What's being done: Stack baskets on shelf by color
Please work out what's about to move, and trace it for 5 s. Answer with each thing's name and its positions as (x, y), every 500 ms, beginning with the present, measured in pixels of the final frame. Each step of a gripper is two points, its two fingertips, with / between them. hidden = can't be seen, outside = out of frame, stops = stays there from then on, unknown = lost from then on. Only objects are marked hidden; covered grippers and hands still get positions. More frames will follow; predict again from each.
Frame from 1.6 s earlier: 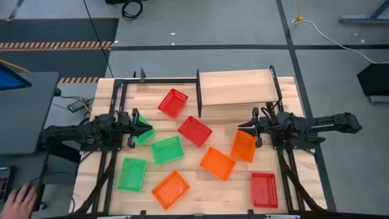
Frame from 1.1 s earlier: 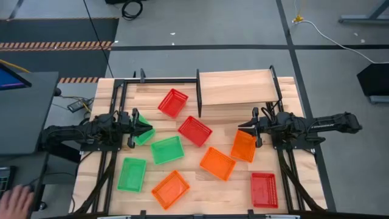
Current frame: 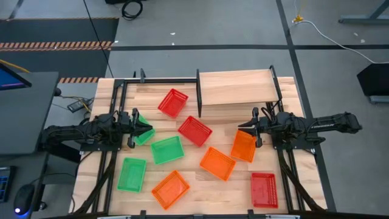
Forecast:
red plastic basket: (173, 103) (173, 103) (173, 103) (173, 103) (173, 103) (173, 103) (173, 100) (173, 97) (177, 91) (194, 76) (208, 70)
robot's left gripper: (153, 127)/(153, 128) (153, 127)/(153, 128) (153, 127)/(153, 128) (153, 127)/(153, 128) (151, 120)/(151, 124) (161, 114)/(163, 124) (166, 107)/(167, 116) (170, 112)/(169, 118) (177, 102)/(177, 102) (196, 82)/(196, 82) (212, 88)/(212, 88)

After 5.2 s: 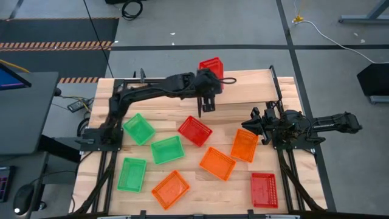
red plastic basket: (211, 74) (210, 80) (213, 82) stops
robot's left gripper: (216, 90)/(216, 91) (215, 96)/(215, 96) (216, 93)/(216, 97) (214, 93)/(214, 98) (200, 114)/(200, 118) (196, 121)/(196, 125) (183, 123)/(184, 126) (182, 127)/(182, 129) (181, 133)/(181, 136) stops
robot's right gripper: (242, 126)/(241, 124) (242, 127)/(241, 125) (242, 127)/(241, 125) (242, 127)/(241, 125) (243, 129)/(242, 127) (242, 131)/(241, 129) (245, 118)/(245, 116) (232, 118)/(233, 114) (240, 153)/(241, 149) (241, 163)/(243, 156) (242, 162)/(243, 157)

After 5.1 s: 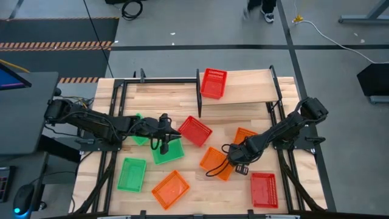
orange plastic basket: (244, 144) (244, 126) (244, 111) (244, 100) (244, 89) (244, 84) stops
robot's left gripper: (181, 134)/(181, 137) (181, 135)/(181, 137) (181, 135)/(181, 138) (180, 135)/(181, 138) (180, 136)/(180, 138) (180, 137)/(180, 139) (180, 138)/(180, 140) (180, 138)/(180, 140) (164, 149)/(164, 153) (155, 154)/(154, 159) (154, 153)/(150, 158)
robot's right gripper: (242, 160)/(243, 158) (242, 150)/(242, 150) (243, 119)/(243, 119) (243, 103)/(243, 103) (244, 101)/(244, 100) (243, 100)/(245, 94) (240, 125)/(243, 117) (221, 152)/(221, 143) (211, 160)/(210, 151) (205, 159)/(203, 150) (206, 163)/(204, 154)

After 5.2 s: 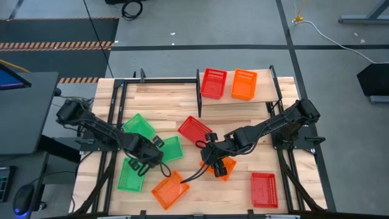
green plastic basket: (167, 150) (172, 148) (181, 151) (183, 150) (185, 150) (205, 151) (219, 134) (225, 128) (225, 124) stops
orange plastic basket: (218, 164) (218, 164) (218, 164) (218, 164) (218, 164) (240, 173) stops
red plastic basket: (264, 190) (264, 190) (264, 190) (264, 190) (264, 190) (271, 189) stops
robot's left gripper: (154, 153)/(150, 157) (162, 157)/(162, 157) (169, 161)/(169, 161) (171, 158)/(171, 158) (176, 158)/(174, 159) (179, 149)/(176, 153) (186, 145)/(184, 149) (189, 140)/(187, 144) (189, 138)/(188, 143) (188, 146)/(186, 150) (185, 159)/(183, 163)
robot's right gripper: (206, 164)/(204, 155) (205, 160)/(204, 151) (195, 149)/(197, 141) (193, 146)/(195, 140) (197, 144)/(197, 142) (207, 139)/(207, 139) (223, 119)/(223, 118) (228, 112)/(228, 112) (229, 107)/(229, 107) stops

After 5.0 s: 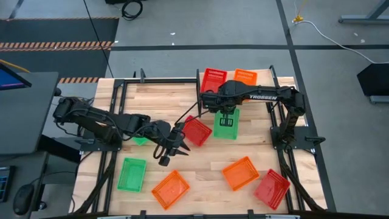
orange plastic basket: (244, 84) (244, 84) (244, 84) (244, 84) (244, 84) (244, 84) (242, 82) (237, 78) stops
green plastic basket: (226, 122) (235, 110) (244, 100) (261, 85) (268, 87) (276, 90) (272, 88) (264, 84) (265, 83) (262, 78) (262, 76)
robot's left gripper: (185, 159)/(183, 163) (174, 173)/(172, 177) (174, 170)/(172, 174) (174, 169)/(172, 172) (175, 165)/(174, 168) (179, 158)/(179, 160) (182, 156)/(182, 158) (182, 156)/(182, 158) (182, 156)/(182, 158) (182, 156)/(181, 158) (184, 152)/(184, 154)
robot's right gripper: (229, 105)/(229, 104) (241, 94)/(242, 94) (251, 85)/(251, 85) (270, 72)/(270, 71) (280, 67)/(281, 66) (281, 77)/(281, 77) (277, 77)/(277, 76) (272, 73)/(272, 72) (270, 73)/(273, 70) (265, 76)/(270, 71) (255, 89)/(259, 84)

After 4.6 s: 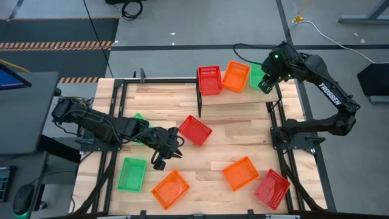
robot's left gripper: (182, 155)/(182, 157) (185, 150)/(184, 152) (184, 145)/(183, 147) (189, 136)/(188, 138) (194, 133)/(194, 133) (196, 119)/(196, 120) (196, 121)/(196, 122) (202, 134)/(201, 135) (200, 143)/(200, 144) (194, 129)/(194, 129) (191, 124)/(191, 125)
robot's right gripper: (262, 79)/(266, 74) (251, 91)/(255, 85) (240, 97)/(243, 91) (216, 101)/(218, 94) (210, 109)/(213, 103) (202, 111)/(204, 104) (201, 105)/(204, 98) (188, 104)/(190, 98) (195, 90)/(198, 84) (218, 84)/(220, 77) (234, 88)/(236, 82)

